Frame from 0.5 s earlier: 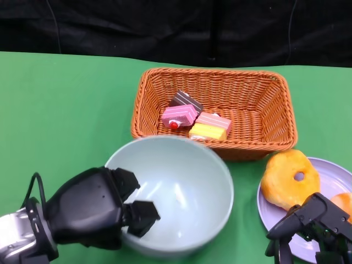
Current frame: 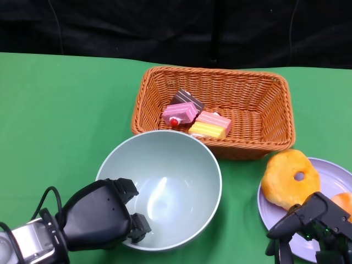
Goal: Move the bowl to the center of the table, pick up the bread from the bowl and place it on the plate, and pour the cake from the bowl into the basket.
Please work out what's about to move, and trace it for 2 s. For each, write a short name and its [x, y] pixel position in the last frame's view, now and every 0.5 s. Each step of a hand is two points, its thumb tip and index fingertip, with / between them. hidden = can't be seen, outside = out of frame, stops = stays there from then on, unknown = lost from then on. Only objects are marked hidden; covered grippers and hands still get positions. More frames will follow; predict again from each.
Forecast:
left robot hand: [124, 245]/[134, 241] [129, 254]/[159, 222] [136, 258]/[181, 191] [136, 233]/[165, 180] [131, 206]/[143, 195]
right robot hand: [279, 239]/[267, 235] [274, 242]/[261, 233] [262, 242]/[251, 221] [253, 229]/[243, 205] [256, 212]/[240, 201]

